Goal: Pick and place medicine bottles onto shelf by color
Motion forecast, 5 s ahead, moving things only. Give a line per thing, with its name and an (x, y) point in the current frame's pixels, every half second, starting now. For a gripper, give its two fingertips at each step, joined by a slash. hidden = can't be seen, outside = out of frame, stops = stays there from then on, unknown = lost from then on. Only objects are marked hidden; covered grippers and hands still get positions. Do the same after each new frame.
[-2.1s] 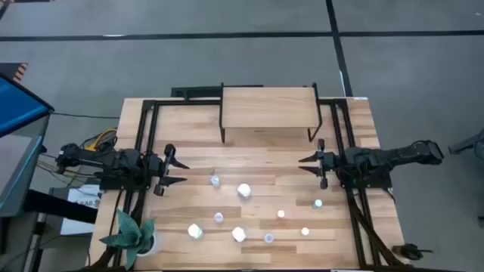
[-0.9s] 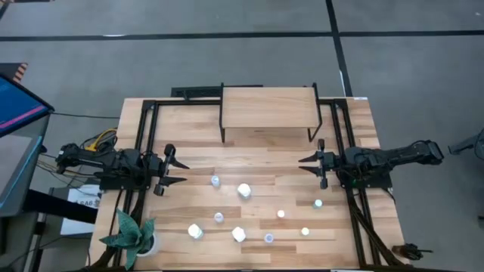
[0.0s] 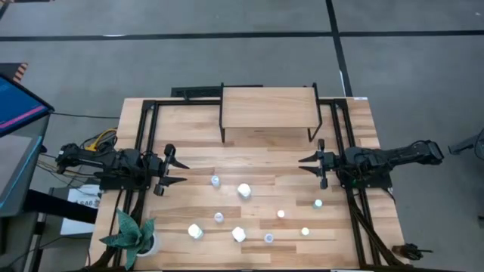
robot's left gripper: (190, 169)/(187, 179) (190, 166)/(188, 176) (188, 149)/(189, 158) (186, 154)/(186, 159) (200, 154)/(200, 164) (217, 155)/(218, 168) (221, 154)/(223, 165) stops
robot's right gripper: (299, 167)/(298, 161) (299, 167)/(298, 161) (300, 160)/(300, 153) (301, 153)/(301, 146) (306, 152)/(306, 138) (307, 163)/(305, 148) (313, 178)/(312, 165) (323, 203)/(326, 191) (326, 209)/(332, 198) (320, 213)/(326, 201) (314, 208)/(321, 196)

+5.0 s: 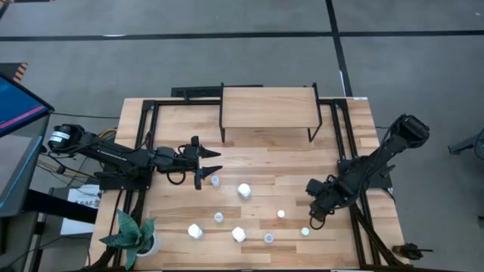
robot's right gripper: (314, 208)/(321, 196) (314, 207)/(321, 196) (315, 205)/(320, 198) (313, 206)/(315, 202) (287, 172)/(288, 167) (282, 107)/(284, 103) (293, 93)/(295, 90) (292, 96)/(295, 93) (293, 98)/(296, 94) (291, 98)/(297, 92) (287, 94)/(294, 88)

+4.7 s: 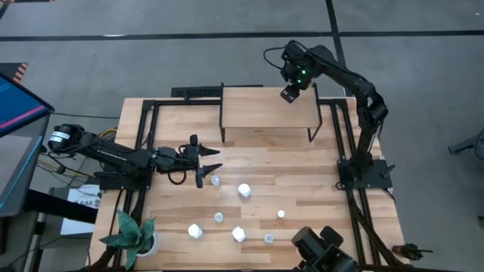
robot's right gripper: (290, 97)/(296, 91) (286, 91)/(292, 85) (294, 85)/(300, 79) (305, 83)/(311, 77) (316, 85)/(322, 78) (318, 94)/(323, 87) (318, 107)/(323, 99) (319, 123)/(323, 116) (318, 144)/(321, 137) (316, 169)/(318, 161) (313, 206)/(316, 193)

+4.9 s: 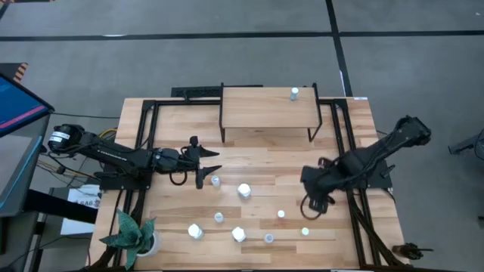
robot's right gripper: (310, 198)/(313, 186) (314, 234)/(317, 221) (312, 242)/(317, 229) (302, 234)/(309, 223) (304, 234)/(309, 226) (303, 229)/(305, 224) (301, 201)/(303, 195) (297, 165)/(299, 161) (297, 125)/(300, 121) (297, 112)/(300, 108) (296, 109)/(300, 105)

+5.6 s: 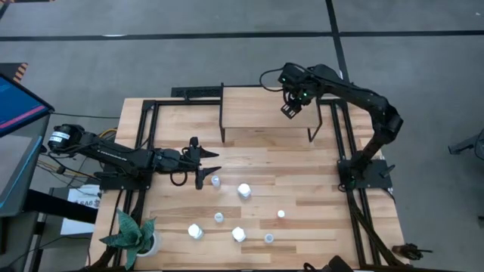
robot's right gripper: (294, 107)/(302, 100) (298, 101)/(305, 94) (305, 154)/(308, 146) (299, 203)/(301, 195) (291, 214)/(293, 207) (282, 220)/(284, 208) (276, 218)/(277, 207) (278, 210)/(279, 205) (284, 151)/(286, 147) (295, 116)/(299, 113) (303, 117)/(306, 114)

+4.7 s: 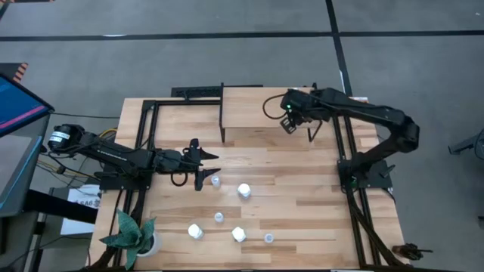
robot's left gripper: (219, 158)/(221, 169) (219, 158)/(221, 169) (219, 158)/(221, 169) (219, 158)/(221, 169) (219, 158)/(221, 169) (219, 158)/(221, 169) (219, 158)/(221, 169) (219, 158)/(221, 169) (216, 156)/(219, 167) (211, 170)/(211, 182) (213, 173)/(213, 187)
robot's right gripper: (294, 115)/(298, 112) (299, 119)/(303, 116) (291, 118)/(294, 116) (293, 115)/(297, 113) (293, 116)/(297, 113) (292, 116)/(299, 111) (293, 109)/(300, 104) (302, 140)/(306, 133) (305, 169)/(306, 162) (300, 179)/(302, 173) (297, 181)/(299, 175)

